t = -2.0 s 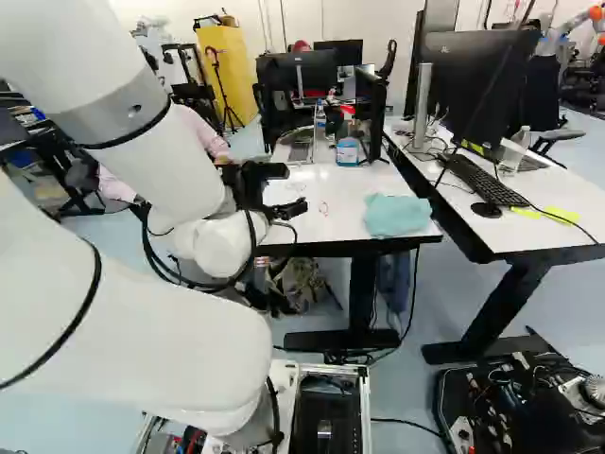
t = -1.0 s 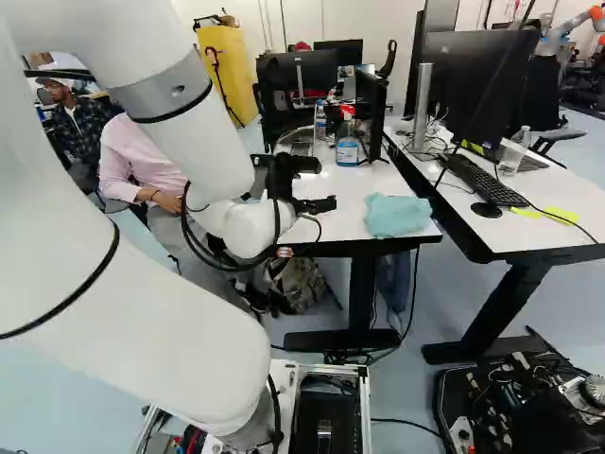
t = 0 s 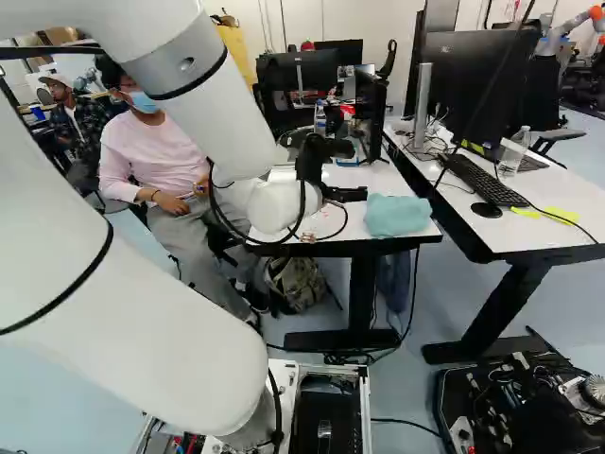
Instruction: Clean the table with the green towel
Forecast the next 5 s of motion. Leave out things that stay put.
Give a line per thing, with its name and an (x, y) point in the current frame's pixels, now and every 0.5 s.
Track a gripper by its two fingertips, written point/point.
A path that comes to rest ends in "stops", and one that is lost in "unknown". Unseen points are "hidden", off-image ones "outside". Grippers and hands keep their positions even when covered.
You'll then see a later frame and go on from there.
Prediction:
robot's right gripper: (323, 191)/(364, 199) (338, 189)/(381, 199) (352, 199)/(395, 210) (369, 200)/(413, 214) (382, 204)/(427, 220) (383, 206)/(428, 222) (383, 209)/(427, 225) (382, 211)/(426, 228) (381, 213)/(425, 229) (380, 215)/(424, 232) (379, 217)/(423, 234)

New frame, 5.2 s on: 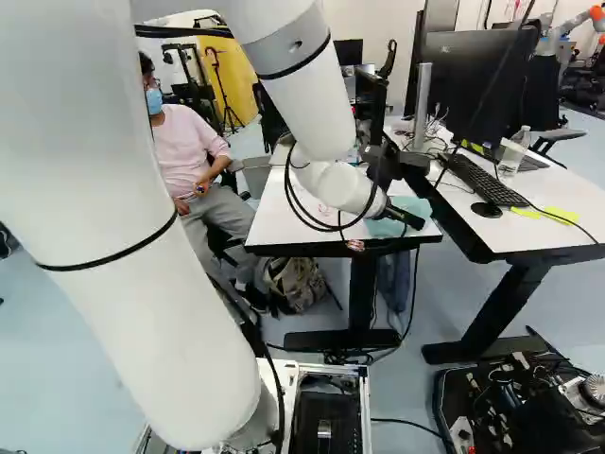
green towel: (397, 215) (401, 215) (400, 211) (392, 201) (374, 195) (359, 194) (351, 194) (351, 197) stops
robot's right gripper: (379, 217)/(423, 234) (396, 224)/(407, 228) (400, 222)/(405, 223) (389, 205)/(393, 207) (371, 200)/(375, 201) (356, 199)/(361, 200) (348, 199)/(353, 200) (348, 204)/(352, 205) stops

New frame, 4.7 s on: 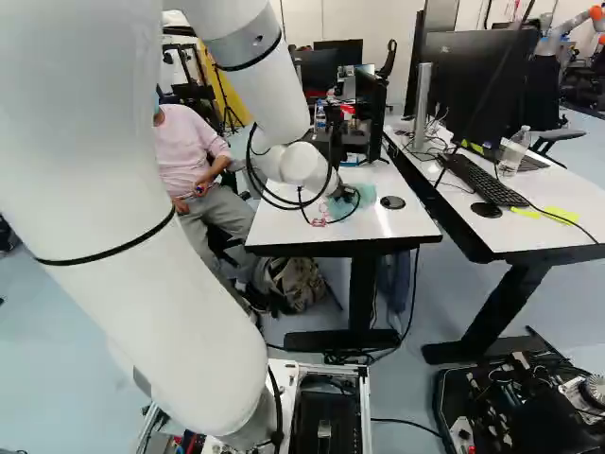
green towel: (351, 199) (350, 200) (350, 201) (343, 200) (330, 200) (328, 204) (335, 206) (347, 203) (348, 200) (334, 200) (323, 202)
robot's right gripper: (348, 206)/(352, 207) (347, 209)/(351, 209) (347, 211)/(351, 212) (339, 209)/(343, 209) (324, 208)/(328, 208) (318, 214)/(322, 215) (332, 217)/(336, 217) (347, 215)/(351, 216) (345, 208)/(348, 209) (330, 208)/(334, 208) (317, 211)/(321, 211)

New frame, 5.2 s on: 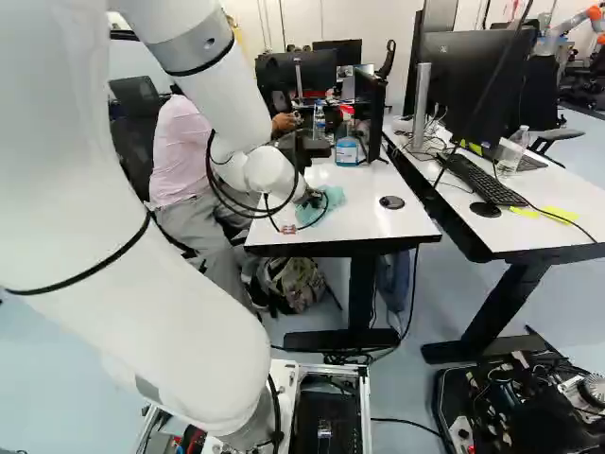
green towel: (320, 204) (323, 209) (339, 209) (351, 208) (355, 207) (352, 207) (356, 206) (361, 205) (365, 205) (369, 205) (354, 199)
robot's right gripper: (315, 214)/(319, 214) (320, 220)/(324, 221) (336, 220)/(340, 221) (351, 218)/(355, 219) (353, 215)/(357, 216) (350, 213)/(354, 214) (348, 213)/(352, 214) (361, 210)/(365, 211) (374, 210)/(378, 212) (368, 208)/(372, 209) (352, 204)/(356, 204)

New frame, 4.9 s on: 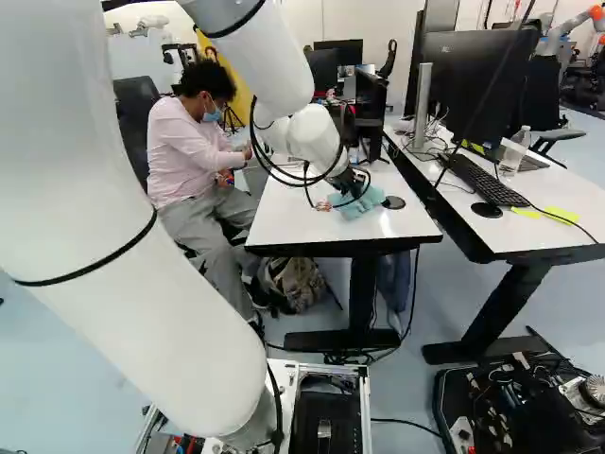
green towel: (356, 201) (343, 194) (335, 186) (329, 178) (322, 175) (315, 172) (314, 172) (314, 173) stops
robot's right gripper: (355, 204)/(359, 205) (341, 200)/(345, 201) (331, 191)/(335, 191) (329, 181)/(333, 182) (324, 176)/(328, 176) (316, 174)/(319, 174) (315, 172)/(319, 172) (315, 175)/(319, 175) (316, 178)/(319, 178) (315, 183)/(318, 183) (315, 187)/(318, 187)

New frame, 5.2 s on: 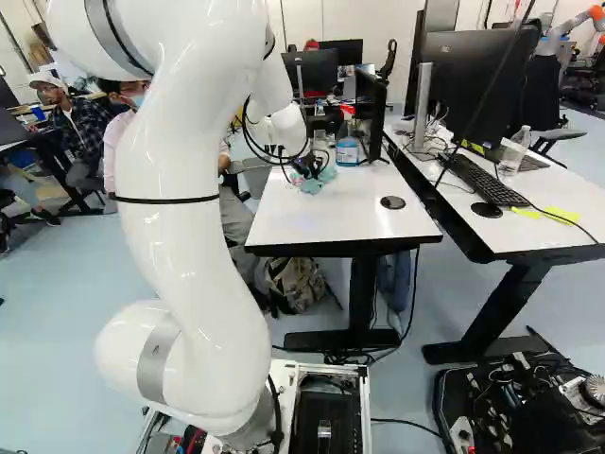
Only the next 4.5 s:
green towel: (314, 178) (313, 177) (307, 176) (296, 176) (290, 179) (292, 183) (301, 185) (309, 183) (304, 179) (294, 178)
robot's right gripper: (315, 187)/(318, 187) (315, 188)/(318, 188) (308, 184)/(311, 184) (296, 184)/(299, 184) (289, 188)/(292, 188) (293, 194)/(296, 194) (304, 196)/(307, 196) (312, 192)/(316, 193) (307, 187)/(310, 187) (295, 186)/(299, 186)

